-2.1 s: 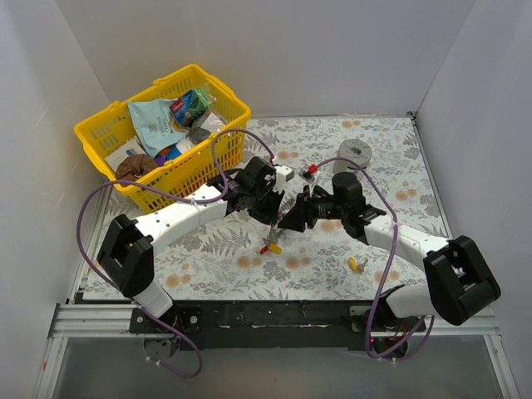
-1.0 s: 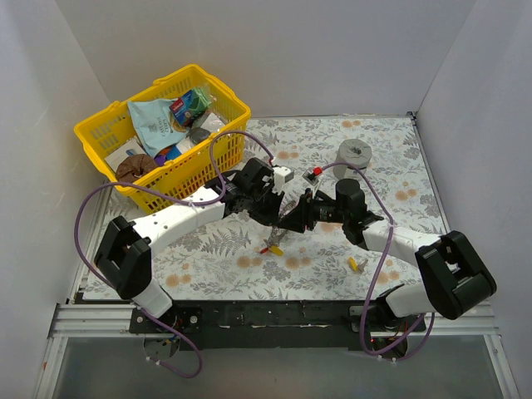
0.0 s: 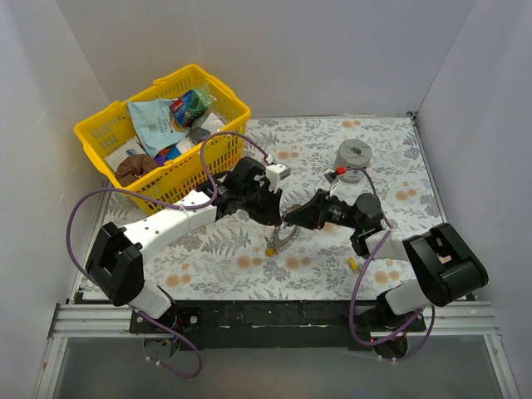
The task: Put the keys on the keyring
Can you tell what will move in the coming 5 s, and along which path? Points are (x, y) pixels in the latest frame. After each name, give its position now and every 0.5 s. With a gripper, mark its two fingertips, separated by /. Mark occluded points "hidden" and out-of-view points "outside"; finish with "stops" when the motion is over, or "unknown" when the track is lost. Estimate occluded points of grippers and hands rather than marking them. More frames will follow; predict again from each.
robot's left gripper: (280, 222)/(281, 223) (280, 218)/(282, 219) (283, 218)/(284, 219) (282, 221)/(283, 222) (282, 221)/(283, 222) (281, 222)/(283, 222) (281, 222)/(283, 223) (280, 222)/(282, 223) (280, 223)/(281, 224) (279, 224)/(280, 225) (269, 217)/(280, 223)
robot's right gripper: (285, 217)/(285, 215) (286, 223)/(286, 221) (284, 226)/(285, 226) (285, 223)/(286, 223) (286, 222)/(287, 223) (286, 222)/(286, 223) (285, 219)/(285, 219) (283, 212)/(283, 213) (282, 216)/(282, 216) stops

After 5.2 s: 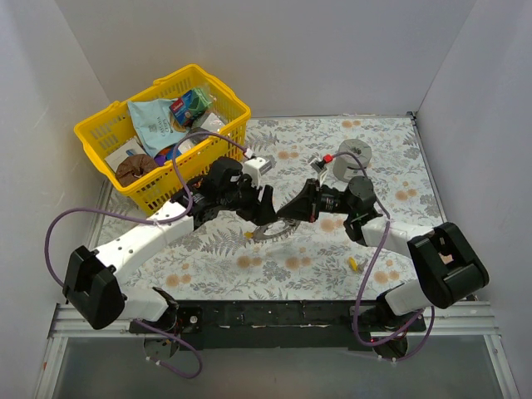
metal keyring with coloured keys: (274, 227) (269, 234) (276, 233) (284, 237) (285, 240) (283, 240) (281, 239) (279, 239) (278, 227) (273, 223) (273, 229)
robot's left gripper: (265, 210)/(278, 218) (264, 197)/(275, 209) (266, 203)/(270, 214) (272, 209)/(274, 219) (275, 210)/(277, 218) (280, 215)/(280, 218) (281, 218)/(281, 219) (280, 216)/(280, 218) (276, 212)/(277, 213) (271, 208)/(271, 210) (271, 209)/(271, 211)
robot's right gripper: (277, 212)/(277, 212) (274, 213)/(274, 213) (277, 210)/(277, 210) (278, 215)/(278, 215) (283, 212)/(283, 212) (282, 212)/(282, 212) (282, 210)/(282, 210) (283, 210)/(282, 204) (288, 210)/(286, 191) (286, 207)/(285, 192) (267, 207)/(269, 196)

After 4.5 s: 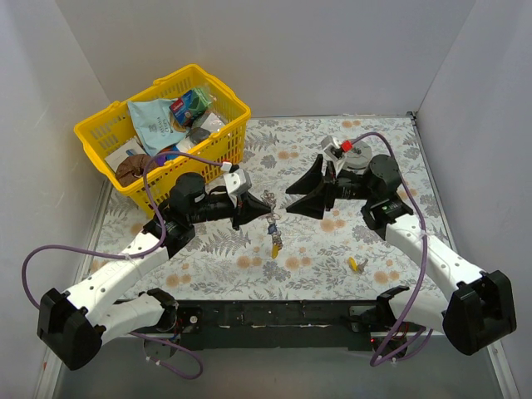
robot's left gripper: (270, 208)/(271, 210) (271, 209)/(271, 211) (270, 212)/(270, 213) (265, 199)/(271, 213) (256, 186)/(266, 204) (260, 197)/(261, 205) (264, 208)/(264, 216) (266, 209)/(265, 215) (267, 208)/(267, 214) (271, 210)/(271, 213) (273, 207)/(273, 209)
robot's right gripper: (286, 207)/(285, 192) (267, 207)/(269, 196) (270, 208)/(271, 203) (269, 207)/(269, 207) (272, 205)/(272, 205) (272, 211)/(272, 211) (273, 212)/(273, 212) (272, 212)/(272, 212) (272, 208)/(272, 208) stops

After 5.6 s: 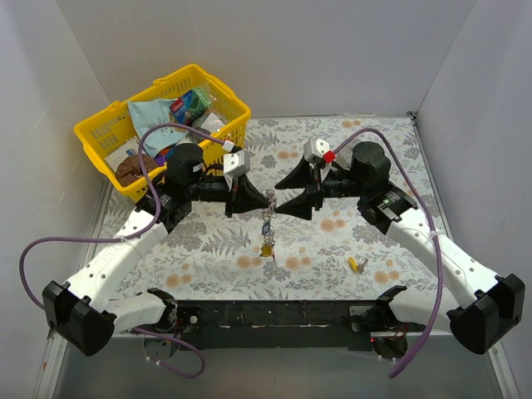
robot's left gripper: (270, 203)/(270, 205) (266, 206)/(266, 207) (267, 207)/(267, 208) (265, 208)/(266, 210) (268, 195)/(272, 212) (262, 185)/(266, 201) (261, 191)/(263, 202) (263, 196)/(263, 206) stops
robot's right gripper: (274, 208)/(274, 188) (271, 209)/(270, 200) (266, 211)/(265, 205) (264, 208)/(264, 208) (264, 205)/(264, 205) (264, 203)/(264, 203) stops

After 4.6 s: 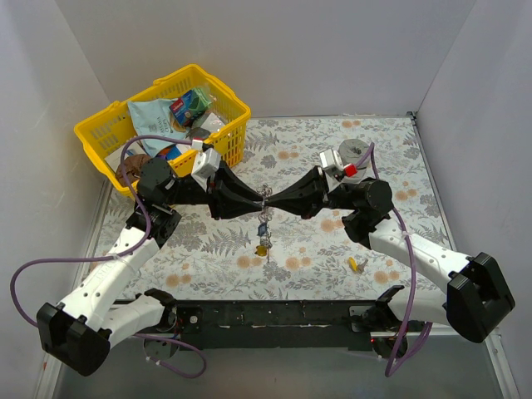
robot's left gripper: (263, 198)/(263, 206) (265, 199)/(265, 203) (266, 196)/(265, 203) (267, 195)/(266, 202) (267, 197)/(267, 199) (265, 192)/(265, 193) (261, 195)/(261, 196) (256, 194)/(257, 196) (254, 200)/(255, 201) stops
robot's right gripper: (265, 200)/(265, 200) (266, 199)/(266, 199) (267, 200)/(267, 200) (266, 199)/(266, 199) (266, 197)/(266, 197) (269, 213)/(267, 185) (277, 205)/(285, 173) (295, 193)/(314, 178) (324, 214)/(349, 219) (341, 249)/(365, 260) (348, 264)/(367, 273)

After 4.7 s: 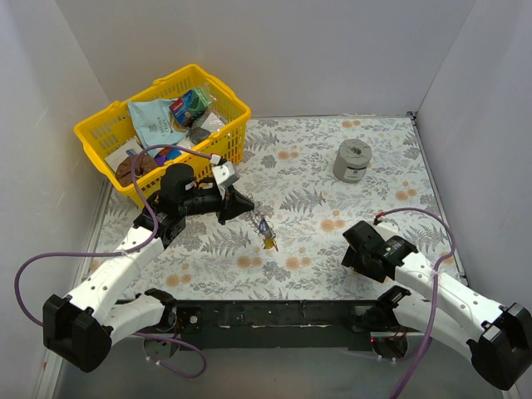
robot's right gripper: (349, 264)/(369, 273) (347, 264)/(365, 272) (345, 256)/(355, 260) (317, 237)/(337, 242) (321, 238)/(337, 241) (328, 242)/(330, 242) (327, 231)/(327, 231) (325, 238)/(336, 239) (330, 238)/(332, 238) (329, 234)/(329, 234) (326, 236)/(339, 235)

